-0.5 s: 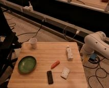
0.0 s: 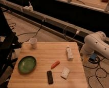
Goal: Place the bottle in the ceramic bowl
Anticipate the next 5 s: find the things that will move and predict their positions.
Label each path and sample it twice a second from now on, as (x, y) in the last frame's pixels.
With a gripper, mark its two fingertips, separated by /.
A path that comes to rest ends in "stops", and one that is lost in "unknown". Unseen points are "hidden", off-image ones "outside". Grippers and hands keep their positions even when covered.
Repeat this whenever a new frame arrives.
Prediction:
robot's right gripper: (84, 62)/(81, 52) (84, 62)/(81, 52) (84, 62)/(81, 52) (83, 62)/(81, 52) (80, 60)/(81, 52) (76, 54)/(80, 48) (76, 53)/(81, 48) (73, 50)/(79, 48) (70, 52)/(76, 50) (69, 54)/(75, 52) (68, 56)/(74, 54)

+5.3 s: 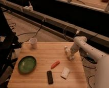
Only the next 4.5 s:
clear plastic bottle with white label: (69, 54) (67, 51) (56, 53) (51, 57) (49, 58) (43, 59) (36, 61) (29, 62) (29, 63) (29, 64)
robot's right gripper: (69, 56)/(72, 55) (67, 52)/(68, 52) (59, 55)/(59, 54) (53, 60)/(53, 59) (53, 59)/(53, 59) (46, 59)/(46, 58) (38, 63)/(38, 60) (33, 67)/(33, 59) (33, 65)/(34, 58) (37, 61)/(38, 54)

